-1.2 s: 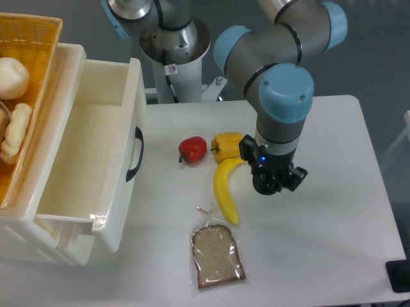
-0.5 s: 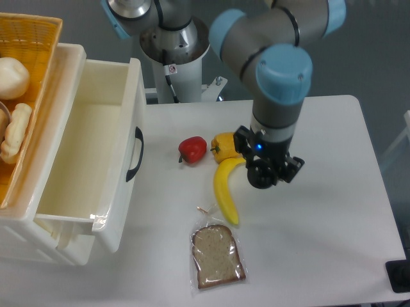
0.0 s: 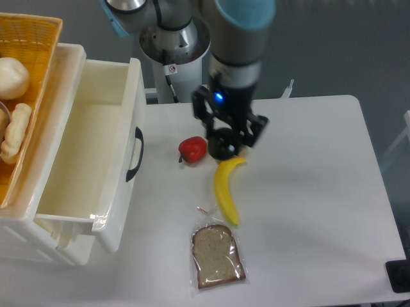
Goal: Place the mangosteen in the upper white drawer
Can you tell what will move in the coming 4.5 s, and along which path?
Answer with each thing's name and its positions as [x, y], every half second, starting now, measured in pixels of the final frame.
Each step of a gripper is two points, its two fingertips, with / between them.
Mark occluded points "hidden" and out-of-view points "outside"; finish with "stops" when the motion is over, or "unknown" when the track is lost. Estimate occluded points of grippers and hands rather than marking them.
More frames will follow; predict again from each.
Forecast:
dark round mangosteen: [222, 145] [137, 122] [98, 127] [92, 140] [92, 150] [97, 161] [102, 165] stops
gripper: [223, 144]/[223, 144] [137, 120]/[137, 120] [95, 127]/[95, 127] [94, 144]/[94, 144] [91, 147]/[89, 143] [93, 161]/[77, 128] [102, 162]/[84, 130] [209, 162]/[168, 144] [298, 162]/[259, 146] [321, 173]/[287, 156]

